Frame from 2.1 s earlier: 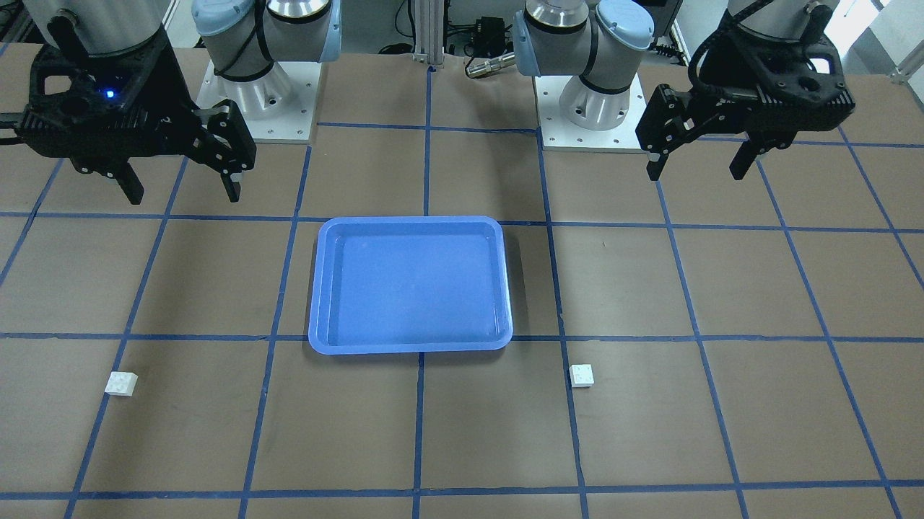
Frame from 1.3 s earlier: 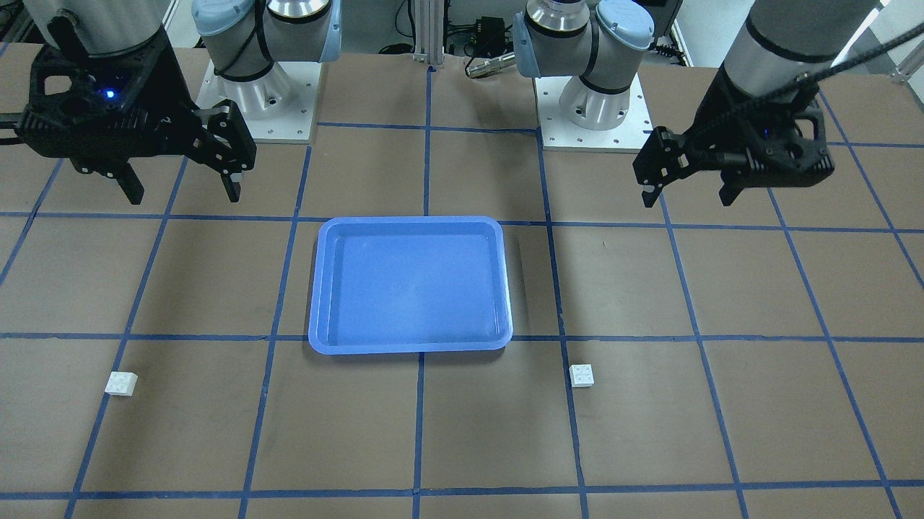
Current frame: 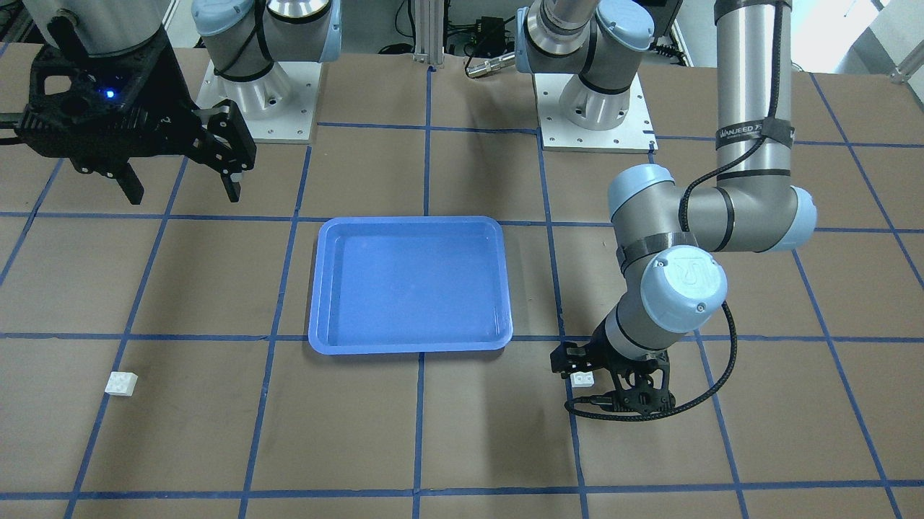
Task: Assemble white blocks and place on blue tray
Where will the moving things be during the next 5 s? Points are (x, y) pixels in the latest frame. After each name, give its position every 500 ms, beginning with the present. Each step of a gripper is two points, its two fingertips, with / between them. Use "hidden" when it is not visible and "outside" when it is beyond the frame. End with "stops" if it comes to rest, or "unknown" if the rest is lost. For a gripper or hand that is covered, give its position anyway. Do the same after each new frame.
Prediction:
small white block: (580, 375) (581, 375) (581, 376) (582, 376) hidden hidden hidden hidden hidden (414, 294) (414, 291)
robot's left gripper: (618, 372)/(564, 373) (608, 374)/(556, 375) (600, 371)/(557, 372) (589, 372)/(569, 373) (549, 341)/(529, 342) (447, 285)/(427, 288) (422, 278)/(403, 281) (422, 286)/(403, 288) (439, 288)/(397, 290) (467, 295)/(418, 296) (464, 295)/(437, 294)
robot's right gripper: (233, 197)/(144, 198) (234, 197)/(144, 199) (234, 197)/(144, 199) (234, 197)/(144, 199) (234, 197)/(144, 199) (233, 198)/(144, 200) (177, 208)/(86, 224) (88, 246)/(10, 285) (79, 307)/(33, 359) (101, 350)/(69, 405) (118, 363)/(90, 417)

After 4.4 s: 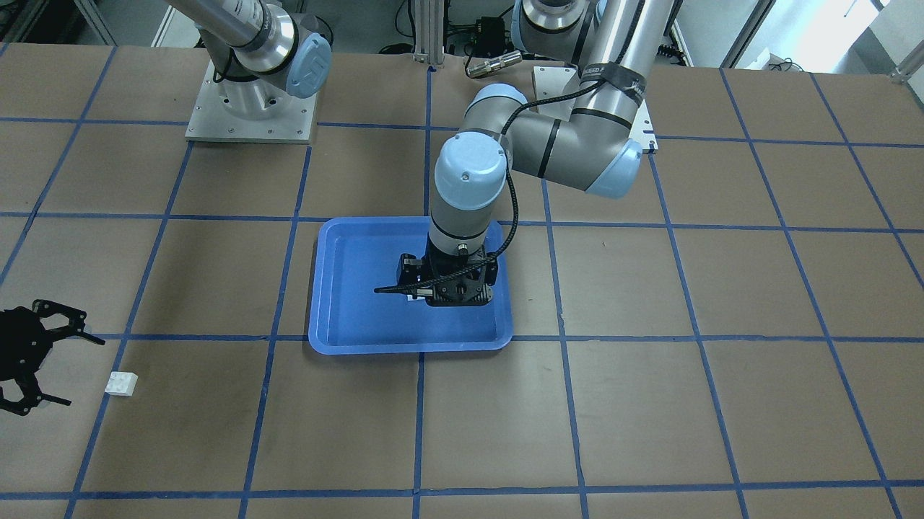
small white block: (121, 383) (121, 385) (120, 386) (170, 368) (239, 343) (308, 318) (358, 301) (388, 291) stops
robot's left gripper: (464, 294)/(414, 295) (468, 294)/(432, 294) (451, 295)/(451, 295) (451, 295)/(451, 295) (451, 295)/(450, 295) (451, 295)/(450, 295) (443, 294)/(443, 294) stops
robot's right gripper: (98, 342)/(64, 397) (114, 362)/(85, 417) (124, 366)/(100, 414) (122, 381)/(111, 402) (175, 349)/(166, 370) (293, 306)/(289, 326) (375, 293)/(374, 311) (389, 282)/(389, 299) stops

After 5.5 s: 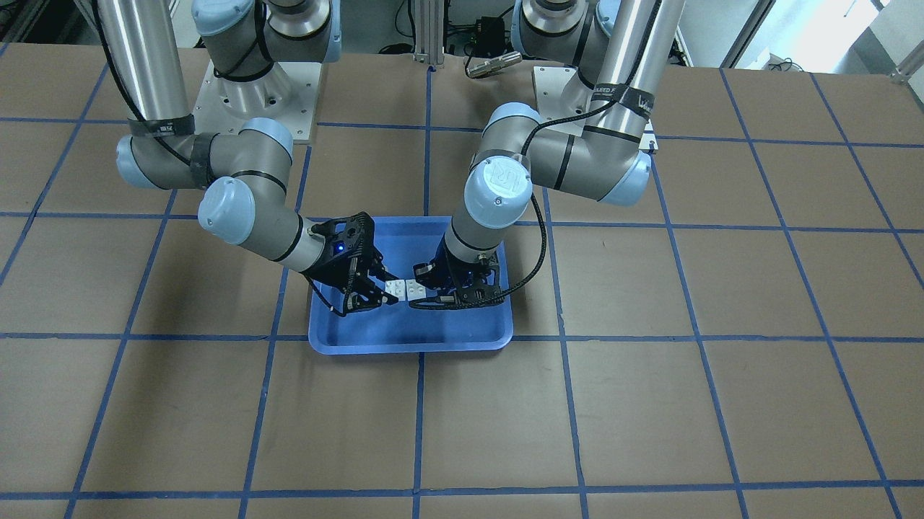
robot's left gripper: (439, 292)/(438, 292) (438, 292)/(438, 292) (438, 292)/(438, 292) (437, 292)/(437, 292) (433, 289)/(433, 289) (431, 288)/(431, 288) (425, 286)/(425, 286) (423, 290)/(423, 290) (438, 301)/(438, 301) (499, 301)/(492, 301) (625, 260)/(588, 260)
robot's right gripper: (395, 283)/(395, 300) (399, 281)/(399, 298) (398, 266)/(397, 302) (395, 275)/(387, 322) (368, 282)/(348, 335) (315, 273)/(275, 329) (248, 263)/(188, 309) (227, 243)/(145, 266) (237, 190)/(156, 187) (245, 175)/(166, 172) (247, 195)/(166, 195)

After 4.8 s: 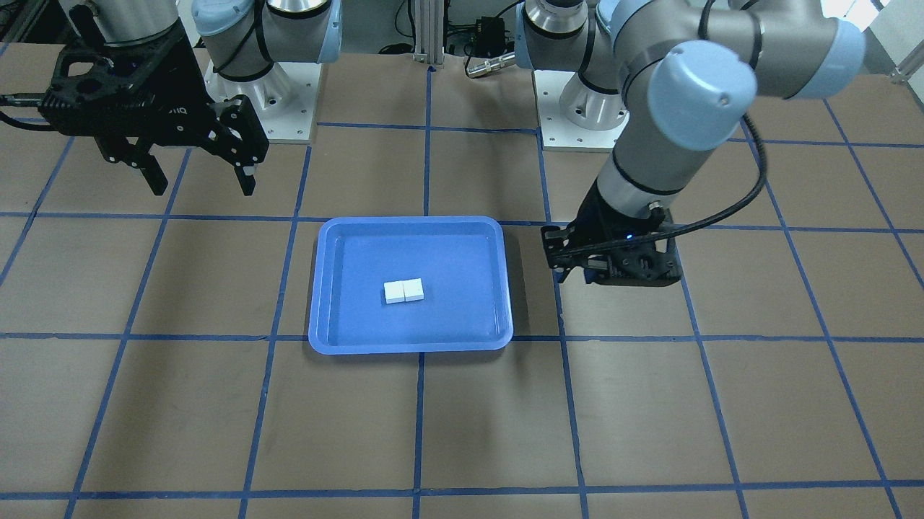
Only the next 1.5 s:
robot's left gripper: (574, 282)/(554, 282) (707, 219)/(637, 217) (723, 189)/(650, 188) (710, 191)/(639, 188)

